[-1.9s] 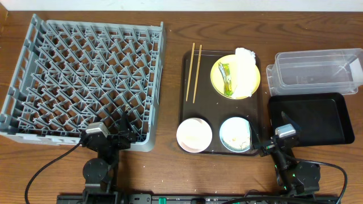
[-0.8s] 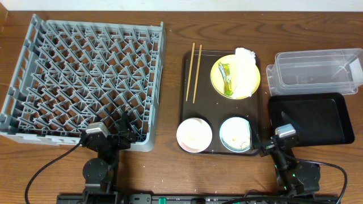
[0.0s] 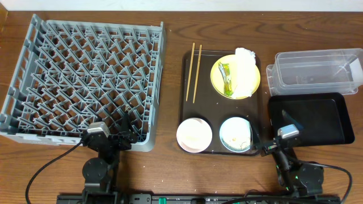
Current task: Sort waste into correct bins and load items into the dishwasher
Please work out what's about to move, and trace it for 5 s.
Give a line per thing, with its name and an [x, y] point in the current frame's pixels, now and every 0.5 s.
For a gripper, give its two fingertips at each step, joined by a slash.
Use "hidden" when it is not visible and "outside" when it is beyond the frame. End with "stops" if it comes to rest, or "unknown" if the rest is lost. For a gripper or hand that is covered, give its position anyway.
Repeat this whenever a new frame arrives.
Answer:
green snack wrapper: [226, 79] [226, 79] [226, 79] [226, 79] [231, 76] [255, 60] [289, 68] [300, 79] stops
robot's left gripper: [101, 118]/[126, 114] [105, 99]/[132, 96] [116, 86]/[142, 80] [134, 90]/[159, 90] [131, 97]/[157, 97] stops
robot's right gripper: [250, 121]/[281, 111] [255, 96]/[288, 87] [237, 68]/[263, 62] [219, 78]/[236, 75] [224, 82]/[228, 81] [239, 71]/[239, 71] [309, 66]/[309, 66] [274, 53]/[285, 58] [239, 68]/[254, 69] [243, 74]/[243, 74] [307, 62]/[307, 62]

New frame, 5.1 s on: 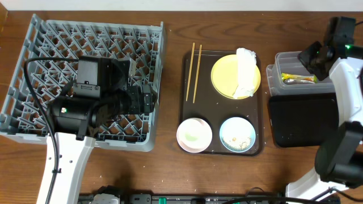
green snack wrapper: [298, 80] [298, 80] [298, 80] [298, 80] [298, 80] [296, 88] hidden [297, 87] [297, 87] hidden hidden
white paper napkin: [245, 73] [245, 73] [245, 73] [272, 58] [299, 78] [305, 76] stops
white cup: [194, 134] [194, 134] [194, 134] [194, 134] [194, 134] [194, 134] [194, 134] [194, 134] [194, 126] [190, 87] [187, 76]
robot's left gripper: [130, 95]/[157, 96] [130, 96]/[157, 96] [130, 98]/[156, 98] [130, 98]/[156, 98] [130, 98]/[156, 98] [131, 93]/[157, 93] [119, 91]/[145, 87] [112, 95]/[138, 89] [125, 89]/[149, 85] [148, 71]/[166, 71] [168, 72]/[180, 79]
robot's right gripper: [306, 60]/[306, 61] [244, 64]/[260, 66] [244, 76]/[244, 76] [272, 61]/[272, 61] [296, 74]/[301, 82] [271, 63]/[282, 68] [205, 113]/[216, 108] [197, 132]/[203, 128] [206, 118]/[206, 118] [206, 65]/[206, 65] [191, 69]/[191, 69]

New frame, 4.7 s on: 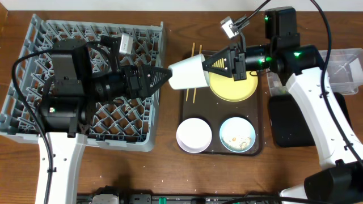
white cup: [189, 73] [185, 79] [186, 78] [177, 79] [129, 90] [71, 110] [77, 118] [83, 124] stops
robot's left gripper: [156, 71]/[170, 73] [175, 75]/[184, 83] [176, 77]/[184, 84] [171, 80]/[181, 84] [105, 102]/[122, 93] [61, 121]/[74, 104] [70, 126]/[82, 110] [69, 133]/[87, 110] [82, 100]/[105, 84] [128, 80]/[155, 84] [127, 80]/[155, 84]
robot's right gripper: [200, 66]/[200, 66] [189, 68]/[189, 68] [188, 67]/[188, 67] [189, 64]/[189, 60] [212, 70]/[222, 70] [205, 85]/[219, 82] [206, 85]/[220, 82] [206, 86]/[221, 83] [215, 90]/[230, 88] [217, 112]/[230, 111] [221, 131]/[226, 132]

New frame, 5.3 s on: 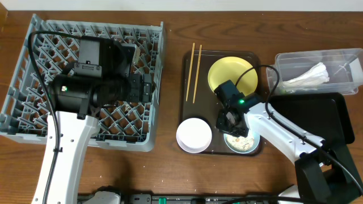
light blue bowl: [242, 136] [245, 136] [251, 131] [267, 104] [284, 109] [296, 108] [302, 105] [289, 107] [271, 111] [253, 115] [243, 122]
rice food scraps: [240, 138] [244, 139] [250, 134] [266, 109] [283, 119] [292, 128] [295, 130] stops
robot's right gripper: [224, 129]/[230, 130] [227, 129]/[231, 130] [232, 130]/[232, 130] [256, 102]/[256, 102] [279, 108]/[279, 108] [296, 108]/[296, 108] [300, 104]/[300, 104] [303, 102]/[303, 102] [296, 98]/[296, 98] [238, 114]/[238, 114] [222, 129]/[234, 129]

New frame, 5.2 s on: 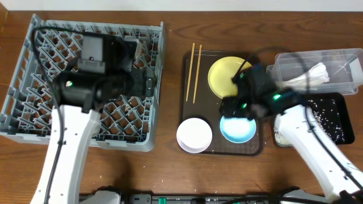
wooden chopstick: [197, 74] [197, 74] [197, 74] [200, 74] [201, 68] [170, 69] [147, 72] hidden hidden [150, 82] [150, 82]
robot's left gripper: [131, 75]/[158, 80] [178, 71]/[197, 77] [193, 77]/[203, 81] [197, 84]/[199, 85] [197, 80]/[198, 80] [154, 70]/[155, 70] [143, 83]/[147, 84] [162, 62]/[176, 66] [186, 73]/[197, 77] [189, 79]/[193, 80] [196, 82]/[197, 83]
robot's right gripper: [222, 107]/[237, 107] [250, 81]/[268, 87] [249, 84]/[267, 91] stops

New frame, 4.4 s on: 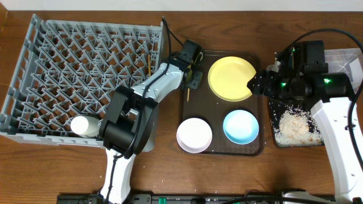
light blue bowl: [240, 127] [240, 127] [240, 127] [240, 127] [240, 127] [240, 127] [239, 126] [237, 124] [235, 123] [232, 122] [229, 122]
wooden chopstick: [190, 72] [196, 75] [177, 77] [149, 79] stops
robot's left gripper: [189, 79]/[193, 80] [196, 82]/[197, 83] [175, 69]/[176, 70] [146, 86]/[148, 87] [144, 82]/[154, 83] [163, 78]/[175, 80] [167, 84]/[180, 86] [144, 75]/[161, 77] [154, 79]/[172, 83] [201, 100]/[216, 107] [223, 115]/[232, 123]
robot's right gripper: [249, 84]/[269, 91] [249, 84]/[268, 91] [249, 85]/[268, 92] [249, 85]/[269, 92] [249, 85]/[269, 92] [250, 98]/[267, 103] [223, 120]/[237, 122] [218, 122]/[231, 126] [219, 110]/[232, 115] [289, 94]/[304, 107] [298, 97]/[320, 119]

